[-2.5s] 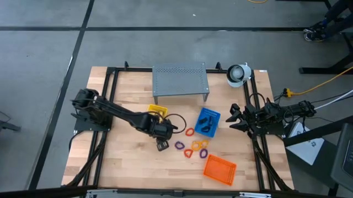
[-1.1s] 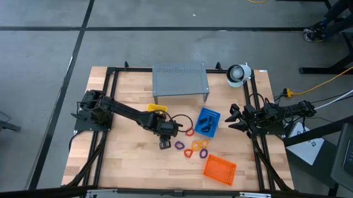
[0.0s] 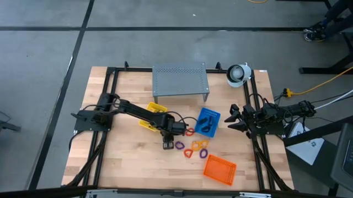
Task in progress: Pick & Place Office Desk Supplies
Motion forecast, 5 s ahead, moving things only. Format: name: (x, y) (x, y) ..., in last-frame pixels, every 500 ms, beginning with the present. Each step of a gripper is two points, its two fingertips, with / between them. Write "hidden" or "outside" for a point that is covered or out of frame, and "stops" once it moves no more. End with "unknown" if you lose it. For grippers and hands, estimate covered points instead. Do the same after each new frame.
robot's left gripper: (171, 136)/(171, 140) (180, 142)/(180, 142) (207, 127)/(207, 127) (215, 129)/(215, 130) (211, 127)/(211, 128) (211, 121)/(213, 125) (187, 128)/(186, 134) (176, 127)/(173, 133) (169, 125)/(167, 131) (173, 125)/(173, 126) (196, 126)/(196, 126)
robot's right gripper: (228, 126)/(225, 122) (229, 126)/(225, 121) (256, 131)/(249, 126) (252, 128)/(247, 122) (257, 129)/(251, 123) stops

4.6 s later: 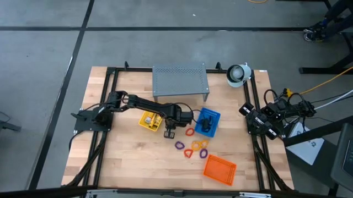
robot's left gripper: (173, 126)/(173, 126) (206, 123)/(206, 123) (217, 118)/(217, 118) (214, 115)/(216, 120) (227, 115)/(227, 118) (189, 109)/(190, 114) (160, 117)/(160, 123) (143, 123)/(143, 127) (141, 131)/(139, 134) (118, 107)/(115, 111) (129, 124)/(127, 127)
robot's right gripper: (257, 130)/(250, 124) (257, 130)/(250, 124) (257, 130)/(250, 124) (255, 130)/(249, 125) (251, 121)/(244, 117) (250, 118)/(243, 113) (205, 117)/(201, 111) (184, 99)/(182, 94) (178, 94)/(178, 90) (178, 96)/(178, 92) (177, 99)/(178, 94)

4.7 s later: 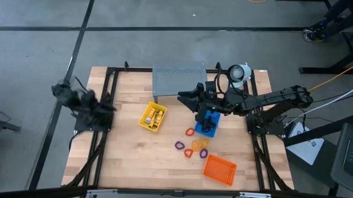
robot's left gripper: (119, 110)/(117, 113) (132, 131)/(130, 133) (130, 137)/(128, 139) (131, 138)/(130, 140) (131, 134)/(130, 137) (136, 126)/(135, 128) stops
robot's right gripper: (177, 97)/(178, 93) (177, 99)/(178, 95) (177, 99)/(177, 95) (175, 107)/(177, 103) (180, 130)/(183, 127) (181, 137)/(185, 133) (181, 133)/(185, 129) (187, 132)/(188, 126) (188, 129)/(190, 123) (190, 131)/(192, 126) (191, 129)/(191, 129)

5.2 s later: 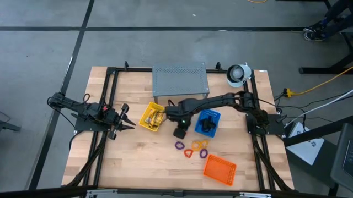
robot's right gripper: (183, 129)/(183, 129) (179, 144)/(179, 144) (211, 170)/(211, 170) (221, 167)/(221, 167) (222, 169)/(222, 169) (219, 171)/(222, 167) (192, 160)/(197, 154) (174, 140)/(179, 136) (178, 149)/(183, 145) (180, 146)/(184, 142) (181, 147)/(186, 143)

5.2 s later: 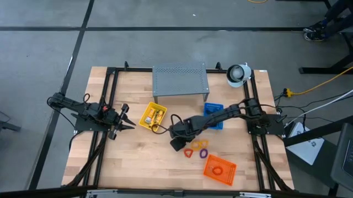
robot's right gripper: (182, 146)/(185, 144) (180, 148)/(184, 145) (179, 149)/(182, 144) (187, 151)/(188, 146) (187, 154)/(189, 149) (179, 148)/(179, 148) (177, 154)/(177, 154) (211, 169)/(211, 169) (219, 170)/(219, 170) (218, 171)/(218, 171) (218, 172)/(221, 168)

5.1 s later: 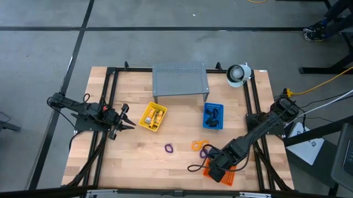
yellow hair tie: (196, 146) (196, 146) hidden hidden hidden hidden hidden hidden (172, 148) hidden hidden
robot's right gripper: (218, 174)/(222, 169) (191, 155)/(196, 150) (190, 149)/(193, 145) (192, 152)/(195, 148) (192, 153)/(195, 149) (190, 150)/(194, 146) (192, 152)/(195, 149) (179, 150)/(180, 150) (177, 159)/(177, 159) (212, 176)/(212, 176) (220, 174)/(220, 174)

